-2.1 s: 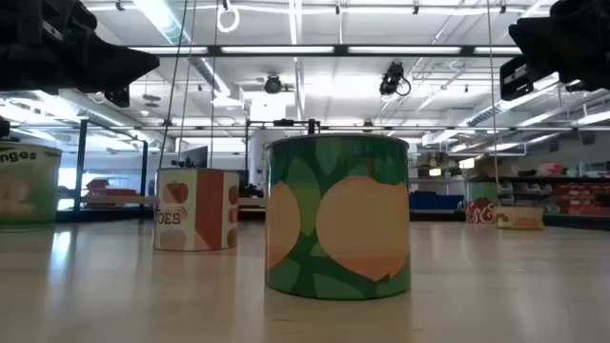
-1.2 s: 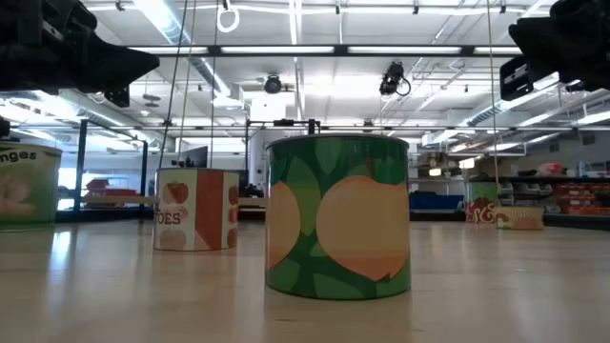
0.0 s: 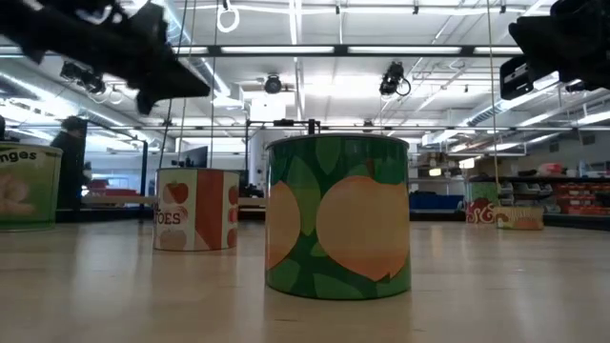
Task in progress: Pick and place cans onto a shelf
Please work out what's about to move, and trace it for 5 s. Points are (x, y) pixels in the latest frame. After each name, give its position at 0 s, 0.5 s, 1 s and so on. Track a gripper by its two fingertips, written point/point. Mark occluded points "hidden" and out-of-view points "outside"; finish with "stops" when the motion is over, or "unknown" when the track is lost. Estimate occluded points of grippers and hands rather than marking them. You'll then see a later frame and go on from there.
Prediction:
red and white tomato can: (195, 210) (195, 210) (195, 210) (195, 210) (194, 209) (211, 208) (246, 206) (266, 206) (291, 206) (292, 207) (285, 208)
robot's left gripper: (214, 94)/(215, 91) (197, 102)/(193, 95) (178, 113)/(106, 73) (214, 170)/(163, 165) (210, 161)/(151, 148) (232, 189)/(175, 187) (246, 163)/(200, 155) (280, 158)/(207, 163) (325, 195)/(252, 213) (319, 205)/(251, 221) (308, 207)/(248, 217)
robot's right gripper: (515, 27)/(509, 31) (515, 26)/(509, 31) (515, 26)/(509, 31) (515, 26)/(509, 31) (516, 22)/(509, 27) (516, 18)/(510, 23) (517, 16)/(510, 21) stops

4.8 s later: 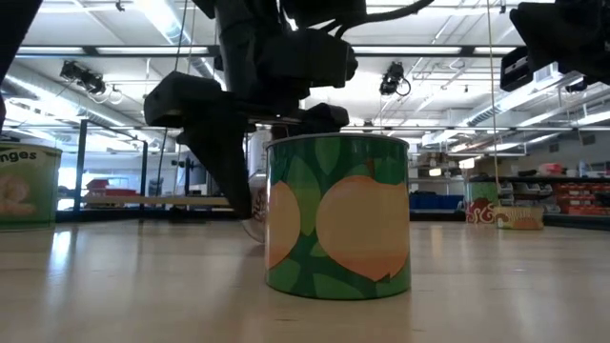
red and white tomato can: (283, 208) (288, 208) (252, 138) (218, 138) (197, 131) (195, 115) (193, 99) (159, 88) (55, 120) (27, 178) (10, 212)
robot's left gripper: (308, 207)/(246, 217) (305, 216)/(256, 227) (243, 134)/(213, 138) (206, 141)/(193, 145) (173, 123)/(177, 119) (180, 118)/(200, 102) (164, 107)/(192, 95) (126, 57)/(170, 40) outside/(43, 71) outside outside/(22, 100)
robot's right gripper: (516, 12)/(510, 17) (516, 12)/(510, 17) (516, 12)/(510, 17) (516, 12)/(510, 17) outside outside outside outside outside outside outside

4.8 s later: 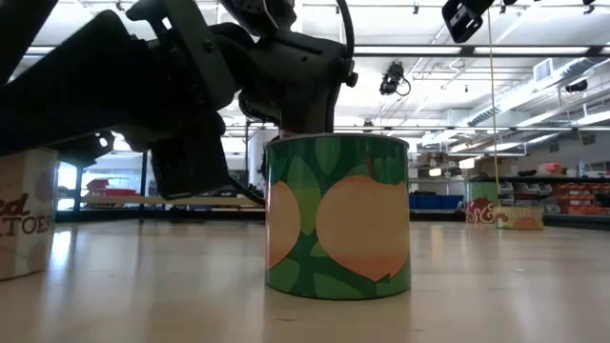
red and white tomato can: (10, 212) (10, 212) (10, 212) (10, 212) (11, 212) (17, 212) (22, 212) (75, 167) (129, 122) (177, 110) (208, 146)
robot's left gripper: outside outside/(0, 9) outside/(35, 53) outside/(37, 122) outside outside/(18, 144) outside/(34, 149) outside/(60, 197) (62, 148)/(116, 136) (187, 102)/(207, 93) (206, 151)/(211, 148)
robot's right gripper: outside outside/(421, 14) (431, 17)/(408, 59) (432, 13)/(403, 64) (431, 15)/(402, 64) (431, 15)/(402, 64) (431, 15)/(402, 65) (431, 15)/(403, 65) (419, 6)/(399, 58) outside/(396, 32) (390, 56)/(399, 74)

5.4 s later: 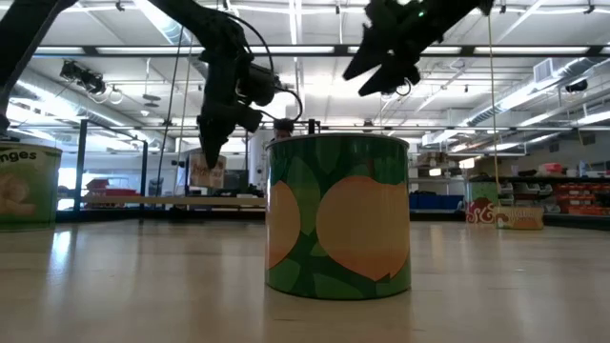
red and white tomato can: (207, 171) (202, 181) (204, 181) (190, 179) stops
robot's left gripper: (210, 170)/(210, 167) (207, 173)/(202, 172) (212, 173)/(208, 172) (195, 170)/(191, 169) (200, 172)/(198, 171) (198, 171)/(193, 171) (200, 161)/(195, 161) (212, 131)/(212, 120) (242, 77)/(244, 41) (260, 32)/outside outside
robot's right gripper: (342, 80)/(358, 95) (315, 84)/(334, 102) (317, 83)/(336, 103) (319, 86)/(338, 106) (320, 88)/(340, 108) (320, 88)/(340, 108) (320, 88)/(340, 108) (322, 82)/(335, 101) (502, 44)/(450, 89) outside/(590, 11) outside

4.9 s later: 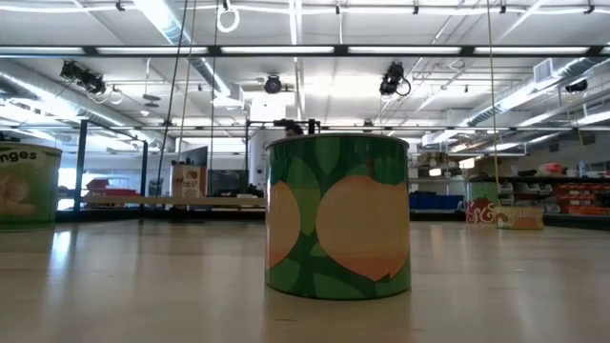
green peach can: (337, 216) (337, 216) (337, 216) (342, 216) (354, 215) (327, 176) (270, 148) (212, 129) (208, 171) (204, 181) (204, 182)
robot's left gripper: outside outside (286, 45)/outside (319, 158)/(312, 136) (362, 199)/(393, 209) (338, 204)/(360, 206) (244, 73)/(264, 67) (202, 132)/(226, 134) (196, 170)/(220, 175) (191, 182)/(218, 187) (188, 183)/(216, 188)
robot's right gripper: outside outside outside/(457, 73) (528, 111)/(442, 163) (604, 95)/(475, 173) outside/(522, 79) outside/(430, 10) (402, 20)/(399, 40) (387, 43)/(391, 59) (395, 46)/(400, 61) (396, 43)/(400, 60)

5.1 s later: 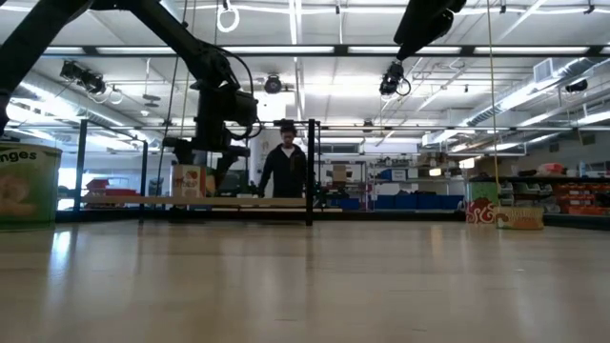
robot's left gripper: (188, 184)/(215, 188) (189, 183)/(220, 188) (190, 151)/(222, 155) (185, 108)/(216, 109) (177, 142)/(214, 139) (178, 163)/(213, 159) (185, 175)/(219, 169) (185, 187)/(219, 182) (187, 184)/(220, 179) (188, 179)/(220, 174) (192, 171)/(224, 163)
robot's right gripper: (396, 44)/(400, 60) (398, 42)/(400, 60) (405, 37)/(402, 53) (397, 29)/(398, 48) (400, 18)/(402, 49) (396, 14)/(405, 50) (383, 35)/(403, 64) (382, 36)/(404, 66) (383, 36)/(404, 66) (380, 39)/(402, 68) (365, 38)/(391, 67)

